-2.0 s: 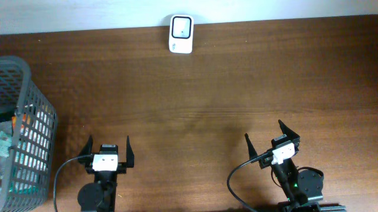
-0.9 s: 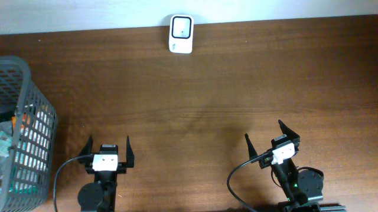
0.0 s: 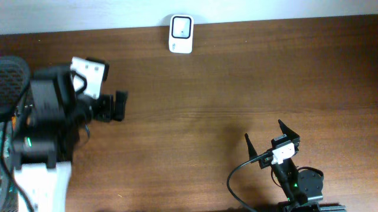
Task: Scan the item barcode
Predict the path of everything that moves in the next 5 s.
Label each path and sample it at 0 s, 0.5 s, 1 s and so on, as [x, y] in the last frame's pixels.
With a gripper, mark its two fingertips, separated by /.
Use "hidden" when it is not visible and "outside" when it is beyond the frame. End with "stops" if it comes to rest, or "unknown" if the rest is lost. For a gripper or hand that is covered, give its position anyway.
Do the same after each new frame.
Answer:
teal wipes packet: [4, 143] [4, 143] hidden hidden hidden hidden [193, 116] stops
robot's left gripper: [91, 88]/[128, 96] outside/[14, 75] outside [7, 156]/[9, 152] outside [169, 102]/[169, 102] [165, 91]/[181, 90] outside outside/[12, 118] [20, 127]/[22, 125] outside

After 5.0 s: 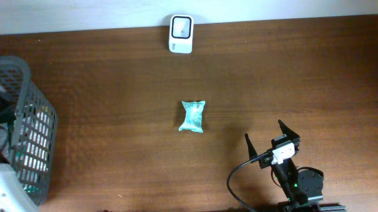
teal wipes packet: [193, 116] [193, 116] [193, 116] [193, 116] [193, 116] [193, 116] [193, 116] [193, 116] [197, 117] [200, 118] [200, 118]
white tube with gold cap: hidden hidden hidden hidden hidden hidden [23, 123] [126, 123] [168, 126] [167, 128] [165, 128]
robot's left gripper: outside [174, 108]/[174, 108] [169, 108]/[186, 109] outside [15, 132]/[31, 123] [37, 126]/[38, 126] outside [157, 100]/[157, 100] [166, 115]/[185, 112] [61, 54]/[97, 47] outside/[11, 117]

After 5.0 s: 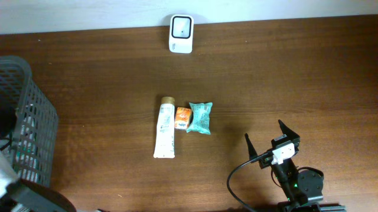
green and white 3M package: [17, 150] [17, 150] [17, 150] [4, 137] [110, 100] [142, 113] [140, 119] [136, 118] stops
robot's left gripper: outside/[11, 117] outside/[20, 132] [15, 149]/[22, 145] outside [109, 77]/[109, 77] [150, 112]/[150, 112] [124, 79]/[154, 73] outside/[4, 85] outside outside outside

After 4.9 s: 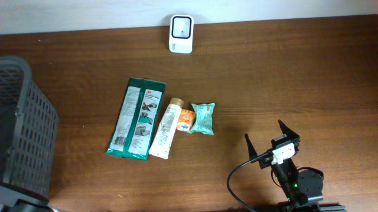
jar with green lid: hidden hidden [192, 78] [211, 97] [222, 108] stops
robot's left gripper: outside outside/[11, 63] [194, 77]/[210, 79] [212, 102]/[229, 109] [129, 67]/[159, 69] [73, 76]/[104, 74] stops
robot's right gripper: [243, 136]/[273, 124] [243, 136]/[273, 124] [243, 136]/[273, 124] [243, 136]/[273, 124] [243, 136]/[273, 124] [243, 136]/[273, 124] [243, 136]/[273, 124] [233, 140]/[259, 121] [224, 101]/[249, 97] [210, 99]/[233, 101] [218, 113]/[229, 103]

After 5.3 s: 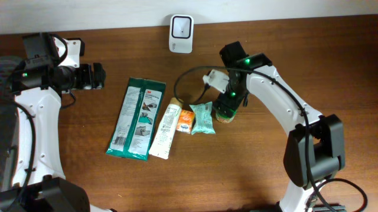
jar with green lid: [226, 110] [227, 110] [228, 109] [229, 108] [229, 108] [211, 99] [184, 85] hidden hidden hidden [284, 101]
robot's right gripper: [218, 113]/[232, 92] [214, 105]/[238, 108] [225, 112]/[231, 98] [214, 113]/[233, 97] [219, 110]/[236, 101] [218, 112]/[233, 106] [171, 74]/[174, 74] [179, 23]/[189, 10] [191, 21]/[196, 8] [242, 60]/[257, 58] [271, 98]/[297, 106]

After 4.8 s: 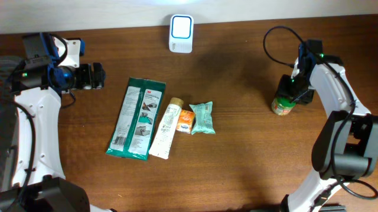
teal wipes packet: [203, 118] [203, 118] [207, 117] [213, 115] [211, 109] [207, 79] [209, 72] hidden [189, 16] [235, 47] [270, 77]
small orange pack: [185, 121] [185, 121] [186, 126] [187, 132] stops
robot's right gripper: [279, 98]/[292, 102] [247, 80]/[273, 87] [188, 130]/[192, 130] [228, 101]/[244, 103] [214, 114]/[217, 114] [215, 73]/[215, 73] [207, 30]/[208, 30] [190, 8]/[190, 7] [191, 14]/[191, 14] [235, 36]/[235, 35] [274, 74]/[291, 77]

